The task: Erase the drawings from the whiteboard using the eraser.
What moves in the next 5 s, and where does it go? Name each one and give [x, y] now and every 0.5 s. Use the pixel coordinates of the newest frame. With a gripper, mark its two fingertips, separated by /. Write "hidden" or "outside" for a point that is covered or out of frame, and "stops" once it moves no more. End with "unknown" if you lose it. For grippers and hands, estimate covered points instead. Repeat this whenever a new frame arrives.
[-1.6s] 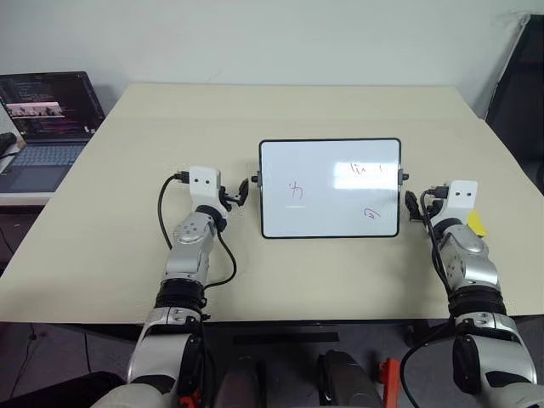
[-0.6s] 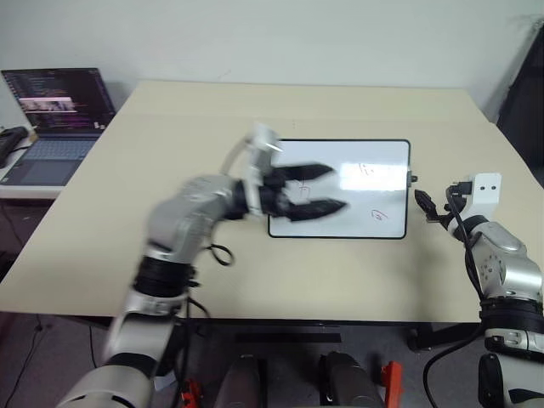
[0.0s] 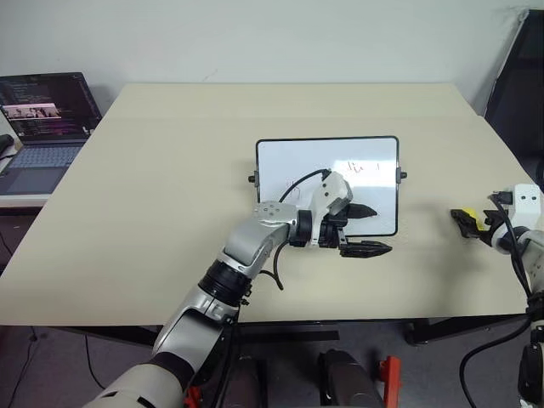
yellow and black eraser: [468, 221] [468, 216] [467, 211] [388, 177] [289, 168] [293, 178] [307, 166] [320, 170] [356, 175] [437, 180] [442, 185]
left gripper: [393, 248]/[377, 213] [388, 251]/[373, 216] [383, 253]/[368, 218] [318, 240]/[301, 208] [253, 235]/[232, 206] [257, 235]/[235, 204] [258, 230]/[236, 201] [264, 225]/[243, 194] [269, 218]/[249, 188] [271, 213]/[253, 181] [276, 211]/[257, 178]
right gripper: [450, 211]/[484, 211] [450, 207]/[476, 206] [450, 202]/[468, 202] [372, 174]/[388, 167] [277, 173]/[288, 157] [285, 184]/[291, 168] [299, 171]/[308, 156] [309, 177]/[320, 160] [340, 181]/[355, 165] [413, 185]/[435, 170] [417, 191]/[440, 176]

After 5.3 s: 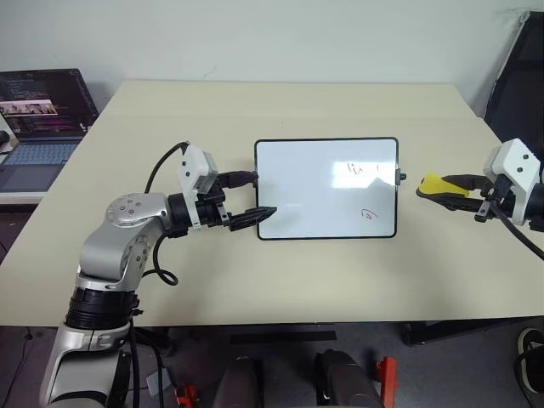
yellow and black eraser: [443, 187] [415, 135] [395, 145] [363, 163] [332, 177] [379, 161] [362, 179] [353, 183] [372, 162] stops
right gripper: [418, 193]/[440, 178] [395, 136]/[419, 125] [380, 144]/[401, 136] [351, 164]/[369, 156] [321, 180]/[337, 170] [369, 164]/[385, 155] [352, 182]/[367, 172] [342, 186]/[358, 175] [362, 164]/[379, 156] stops

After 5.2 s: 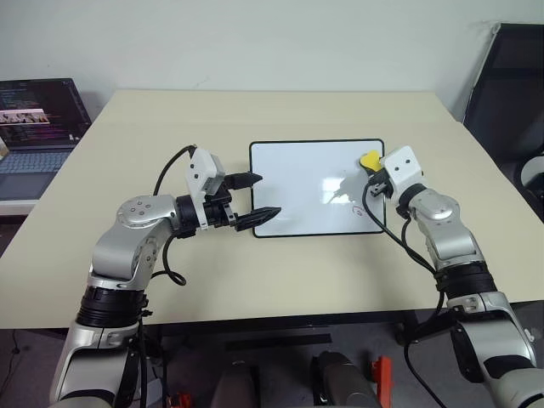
yellow and black eraser: [373, 164] [377, 183] [348, 159] [338, 179] [373, 170] [410, 177] [442, 185] [451, 191] [450, 189] [430, 191] [381, 206]
left gripper: [281, 208]/[263, 178] [281, 208]/[263, 178] [280, 208]/[263, 177] [280, 209]/[262, 178] [281, 208]/[263, 178] [277, 206]/[259, 174] [272, 204]/[254, 170] [270, 204]/[252, 170] [269, 205]/[252, 171] [271, 211]/[254, 178] [280, 228]/[265, 195]
right gripper: [364, 167]/[380, 157] [367, 186]/[383, 176] [337, 162]/[353, 152] [327, 184]/[342, 171] [361, 173]/[377, 162] [395, 180]/[414, 170] [421, 188]/[445, 178] [429, 194]/[454, 183] [428, 192]/[454, 182] [411, 193]/[434, 184] [367, 208]/[383, 198]

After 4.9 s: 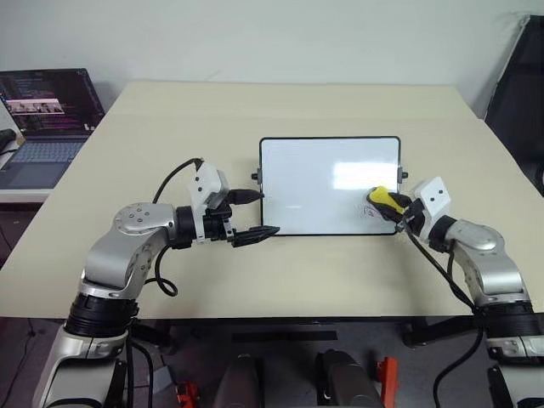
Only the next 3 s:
yellow and black eraser: [386, 201] [360, 225] [372, 193] [404, 181] [438, 168] [463, 217] [467, 229]
left gripper: [280, 228]/[264, 196] [280, 228]/[265, 195] [280, 226]/[265, 193] [289, 226]/[274, 193] [299, 227]/[284, 193] [310, 230]/[297, 195] [290, 202]/[270, 170]
right gripper: [371, 202]/[388, 193] [350, 229]/[363, 217] [365, 197]/[379, 186] [392, 181]/[410, 174] [422, 164]/[444, 163] [447, 208]/[468, 211] [454, 214]/[485, 213]

